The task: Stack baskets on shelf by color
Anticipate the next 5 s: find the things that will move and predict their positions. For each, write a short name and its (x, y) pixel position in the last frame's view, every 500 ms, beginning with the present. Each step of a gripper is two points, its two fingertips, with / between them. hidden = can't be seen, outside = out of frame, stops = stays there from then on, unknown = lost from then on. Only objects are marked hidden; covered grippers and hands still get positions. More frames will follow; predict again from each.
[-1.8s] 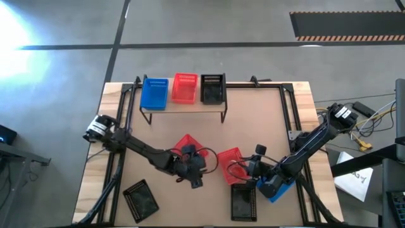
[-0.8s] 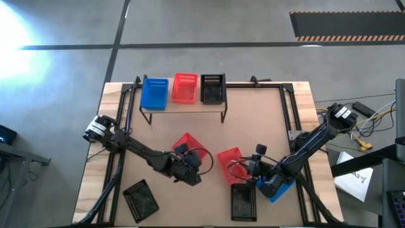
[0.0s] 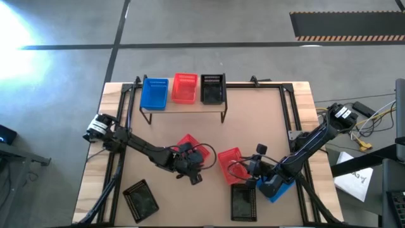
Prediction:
red plastic basket: (191, 151) (193, 156) (190, 142) (186, 93) (184, 88) (183, 91) stops
robot's left gripper: (202, 160)/(203, 164) (195, 170)/(195, 170) (186, 155)/(186, 155) (182, 98)/(182, 98) (180, 97)/(180, 97) (179, 96)/(179, 100) (181, 95)/(183, 104) (195, 138)/(195, 148) (201, 152)/(203, 161) (208, 158)/(209, 166) (208, 163)/(209, 171)
robot's right gripper: (238, 162)/(239, 159) (238, 162)/(239, 159) (240, 165)/(240, 162) (240, 160)/(241, 157) (240, 160)/(241, 157) (240, 159)/(241, 157) (242, 160)/(242, 157) (248, 187)/(246, 180) (246, 221)/(244, 212) (243, 225)/(243, 214) (247, 223)/(247, 222)

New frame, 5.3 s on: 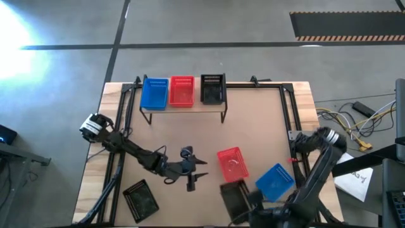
black plastic basket: (238, 201) (220, 128) (211, 83) (213, 83) (213, 87) (213, 88) (213, 89) stops
robot's right gripper: (248, 220)/(248, 220) (226, 128)/(226, 128) (215, 93)/(215, 93) (218, 94)/(218, 92) (215, 98)/(216, 92) (214, 98)/(214, 94) (213, 99)/(213, 98) (211, 100)/(211, 100) (214, 105)/(214, 100) (227, 158)/(226, 156) (249, 171)/(250, 167)

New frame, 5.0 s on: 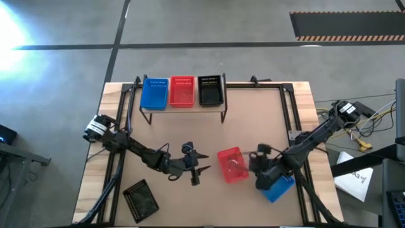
red plastic basket: (233, 165) (228, 166) (227, 166) (223, 166) (205, 160) (191, 154) (190, 154) (189, 155) (187, 135) (184, 109) (182, 88)
robot's left gripper: (209, 157)/(210, 165) (215, 160)/(216, 169) (212, 167)/(212, 177) (214, 166)/(215, 175) (206, 170)/(206, 180) (191, 169)/(190, 177) (185, 163)/(182, 171) (184, 167)/(183, 167) (191, 153)/(191, 153) (185, 101)/(185, 101) (183, 101)/(183, 101)
robot's right gripper: (249, 171)/(250, 167) (229, 168)/(229, 165) (222, 157)/(222, 156) (244, 165)/(244, 164) (208, 165)/(208, 163) (211, 165)/(211, 164) (224, 170)/(225, 169) (227, 173)/(227, 171) (234, 174)/(234, 172) stops

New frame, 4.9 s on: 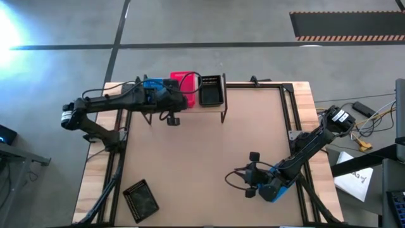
blue plastic basket: (275, 182) (275, 182) (275, 182) (275, 182) (275, 182) (275, 182) (278, 175) (261, 169) (234, 165) (206, 161) (190, 159)
robot's left gripper: (183, 100)/(183, 101) (183, 100)/(183, 101) (179, 91)/(181, 98) (184, 132)/(185, 139) (196, 157)/(196, 164) (198, 160)/(198, 166) (198, 160)/(198, 166) (199, 162)/(199, 169) (186, 165)/(187, 172) stops
robot's right gripper: (234, 172)/(234, 171) (233, 172)/(234, 171) (234, 172)/(234, 170) (235, 174)/(236, 173) (260, 192)/(261, 189) (262, 197)/(266, 190) (265, 191)/(266, 188) (254, 186)/(254, 186) (209, 167)/(209, 167) (192, 168)/(192, 167) (186, 173)/(185, 166)

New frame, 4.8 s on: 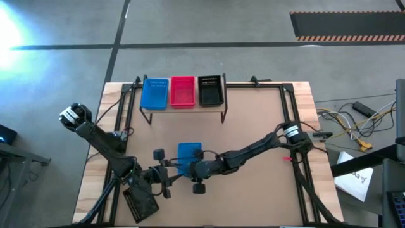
blue plastic basket: (190, 159) (190, 159) (190, 159) (190, 158) (191, 157) (180, 136) (157, 102) (149, 89) (153, 91) (154, 95) (155, 96)
robot's left gripper: (183, 165)/(185, 172) (183, 166)/(185, 174) (194, 173)/(194, 180) (190, 167)/(191, 175) (192, 170)/(192, 170) (181, 158)/(181, 158) (156, 112)/(156, 112) (150, 106)/(150, 106) (153, 105)/(153, 105) (155, 105)/(155, 106) (154, 97)/(156, 103)
robot's right gripper: (182, 172)/(182, 168) (211, 173)/(211, 165) (232, 168)/(233, 163) stops

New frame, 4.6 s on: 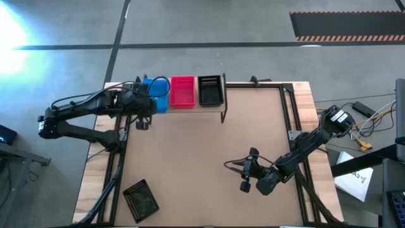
robot's left gripper: (154, 104)/(154, 106) (154, 97)/(156, 103) (154, 108)/(156, 113) (159, 109)/(160, 116) (163, 126)/(163, 126) (161, 114)/(161, 114) (164, 109)/(164, 109) (168, 116)/(168, 116) (166, 167)/(166, 167) (142, 194)/(142, 196) (131, 180)/(135, 187)
robot's right gripper: (231, 167)/(231, 164) (230, 167)/(231, 164) (229, 162)/(230, 159) (228, 158)/(229, 156) stops

